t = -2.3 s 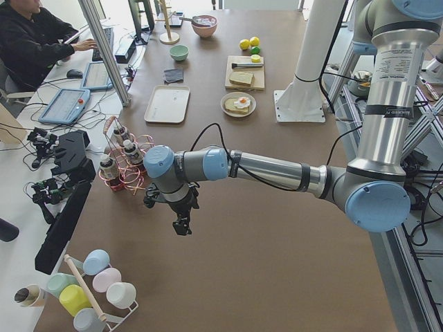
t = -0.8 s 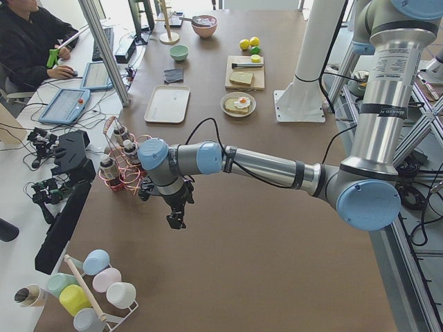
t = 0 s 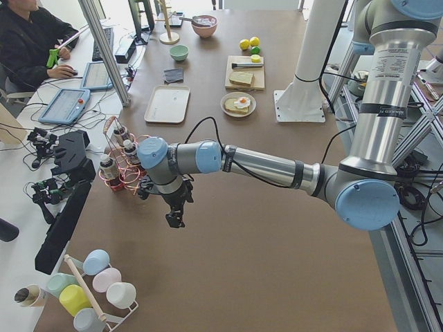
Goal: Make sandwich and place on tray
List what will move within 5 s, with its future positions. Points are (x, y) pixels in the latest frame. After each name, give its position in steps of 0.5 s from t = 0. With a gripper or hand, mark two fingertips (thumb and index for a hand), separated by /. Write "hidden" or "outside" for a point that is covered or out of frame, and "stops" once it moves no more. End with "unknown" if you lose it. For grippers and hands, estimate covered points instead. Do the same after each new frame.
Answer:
hand on the left: (70, 68)/(75, 71) (69, 68)/(75, 72) (69, 68)/(75, 72) (69, 68)/(75, 72) (69, 68)/(75, 72) (69, 68)/(75, 72) (69, 68)/(75, 72) (69, 68)/(75, 72) (64, 58)/(69, 62) (53, 36)/(57, 40) (42, 21)/(46, 22)
robot's left gripper: (182, 225)/(190, 202) (181, 222)/(189, 200) (179, 221)/(188, 199) (179, 220)/(188, 199) (179, 221)/(188, 199) (179, 221)/(188, 199) (180, 219)/(189, 198) (171, 203)/(183, 184) (160, 173)/(172, 156) (175, 140)/(184, 124) (185, 128)/(194, 113)
robot's right gripper: (216, 12)/(216, 7) (215, 12)/(216, 7) (215, 13)/(216, 8) (215, 12)/(216, 8) (215, 12)/(216, 8) (216, 13)/(216, 8) (216, 13)/(216, 8) (214, 11)/(214, 6) (208, 5)/(208, 2) (205, 4)/(206, 3) (208, 6)/(209, 5)

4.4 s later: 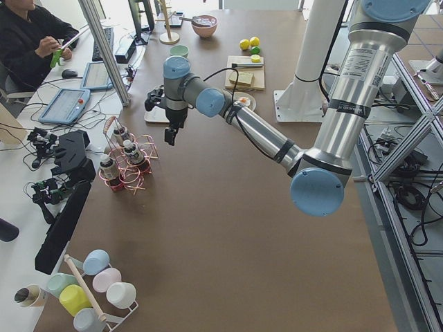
hand on the left: (55, 40)/(60, 44) (45, 25)/(49, 26) (34, 9)/(37, 8) (41, 16)/(45, 16) (50, 25)/(54, 27) (59, 35)/(63, 39) (65, 52)/(70, 56) (71, 68)/(76, 72) stops
robot's left gripper: (171, 147)/(180, 131) (183, 129)/(192, 115) (193, 120)/(200, 106) (200, 111)/(204, 96) (202, 110)/(206, 95) (206, 108)/(210, 93) (210, 111)/(214, 97) stops
robot's right gripper: (205, 5)/(206, 3) (207, 5)/(208, 4) (209, 9)/(210, 10) (211, 21)/(209, 19) (212, 32)/(211, 30) (215, 47)/(215, 44) (222, 59)/(222, 57) (233, 69)/(232, 66) (240, 74)/(240, 70) (242, 77)/(242, 74) (242, 77)/(242, 74)

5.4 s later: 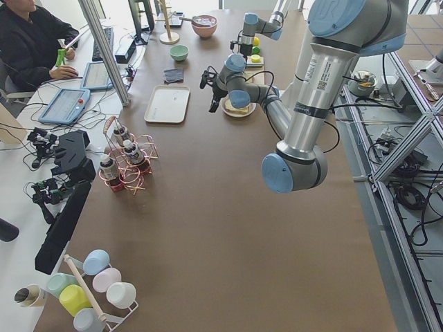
plain bread slice: (241, 78) (241, 78) hidden hidden hidden (239, 101) stops
hand on the left: (72, 68)/(78, 72) (72, 68)/(77, 71) (69, 60)/(74, 64) (67, 52)/(71, 56) (71, 52)/(75, 56) (73, 52)/(79, 55) (73, 52)/(79, 55) (73, 52)/(79, 54) (71, 45)/(76, 48) (68, 38)/(73, 41) (68, 35)/(73, 38)
hand on the right: (65, 44)/(72, 53) (65, 44)/(72, 53) (66, 45)/(73, 53) (67, 46)/(75, 53) (69, 46)/(76, 51) (72, 45)/(78, 49) (78, 40)/(85, 44) (81, 36)/(87, 40) (77, 40)/(82, 45) (74, 44)/(77, 51) (72, 48)/(74, 55)
robot's left gripper: (210, 112)/(214, 98) (210, 112)/(214, 99) (210, 112)/(214, 99) (210, 112)/(214, 98) (210, 112)/(214, 98) (210, 112)/(214, 98) (210, 112)/(214, 98) (221, 113)/(224, 99) (228, 116)/(231, 107) (234, 123)/(236, 115) (236, 120)/(238, 112)
robot's right gripper: (242, 76)/(242, 76) (238, 71)/(238, 71) (233, 75)/(233, 76) (232, 87)/(232, 87) (238, 96)/(238, 96) (239, 98)/(239, 97) (236, 90)/(236, 90) (224, 73)/(225, 75) (217, 68)/(219, 69) (215, 65)/(217, 67) (214, 65)/(217, 66)

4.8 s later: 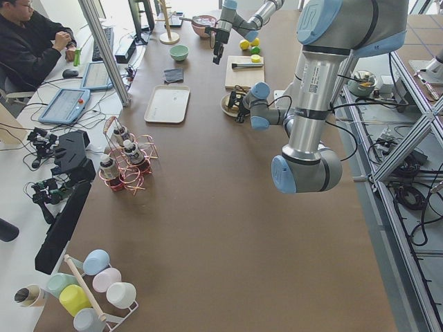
plain bread slice: (239, 101) (239, 101) (239, 101) (239, 101) (237, 97) (234, 92) (223, 85) (209, 83) (192, 84) (183, 87) (173, 90)
round cream plate: (238, 104) (238, 104) (238, 104) (238, 104) (237, 100) (234, 94) (223, 89) (209, 86) (192, 87) (183, 90) (173, 93)
bread slice with fried egg: (237, 105) (237, 105) (237, 105) (237, 105) (236, 100) (233, 95) (222, 89) (208, 86) (192, 88) (182, 91) (172, 94)
hand on the left: (66, 33)/(71, 37) (71, 37)/(77, 40) (74, 40)/(80, 42) (75, 40)/(80, 43) (75, 40)/(81, 43) (75, 39)/(81, 42) (75, 39)/(80, 42) (70, 37)/(74, 40) (75, 39)/(80, 42) (73, 40)/(79, 44) (72, 42)/(77, 45)
robot's left gripper: (236, 121)/(238, 113) (236, 120)/(238, 113) (236, 120)/(237, 115) (236, 117)/(237, 117) (236, 114)/(236, 113) (232, 108)/(232, 107) (224, 103)/(224, 102) (214, 100)/(214, 99) (195, 101)/(195, 100) (177, 104)/(177, 103) (172, 106)/(172, 106)
robot's right gripper: (214, 65)/(217, 66) (214, 65)/(217, 66) (214, 65)/(217, 66) (215, 65)/(218, 66) (215, 65)/(218, 66) (215, 65)/(218, 66) (213, 58)/(216, 59) (212, 49)/(215, 50) stops

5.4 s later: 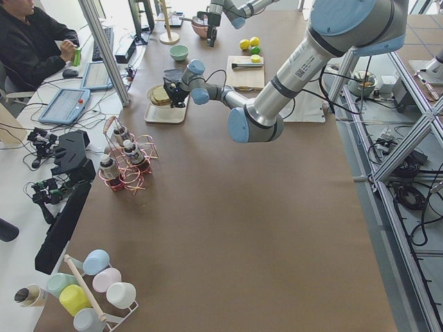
hand on the right: (73, 48)/(75, 55) (73, 47)/(76, 53) (73, 46)/(76, 51) (73, 45)/(77, 50) (73, 45)/(77, 50) (73, 45)/(77, 50) (73, 45)/(77, 50) (72, 45)/(76, 50) (68, 46)/(70, 51) (64, 47)/(64, 52) (60, 48)/(58, 53)
robot's left gripper: (172, 109)/(172, 108) (173, 111)/(173, 111) (175, 115)/(173, 111) (172, 113)/(170, 108) (173, 115)/(169, 105) (175, 122)/(173, 108) (171, 140)/(173, 127) (163, 182)/(171, 167) (162, 210)/(171, 190) (166, 221)/(174, 199) (174, 226)/(179, 202)
robot's right gripper: (209, 48)/(212, 49) (208, 49)/(211, 49) (208, 49)/(211, 50) (208, 48)/(211, 49) (206, 45)/(209, 46) (202, 37)/(206, 37) (204, 28)/(205, 25) (207, 18)/(206, 11) (211, 9)/(210, 2) (212, 3)/outside (213, 4)/outside

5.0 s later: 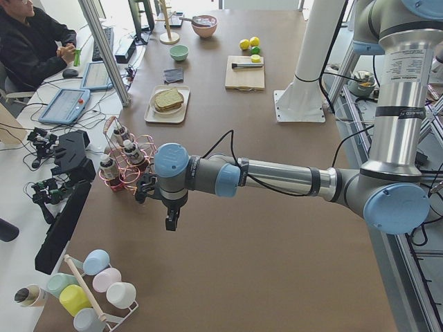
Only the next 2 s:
hand on the right: (60, 48)/(57, 53) (69, 46)/(72, 49) (79, 43)/(87, 44) (83, 41)/(93, 42) (84, 40)/(93, 41)

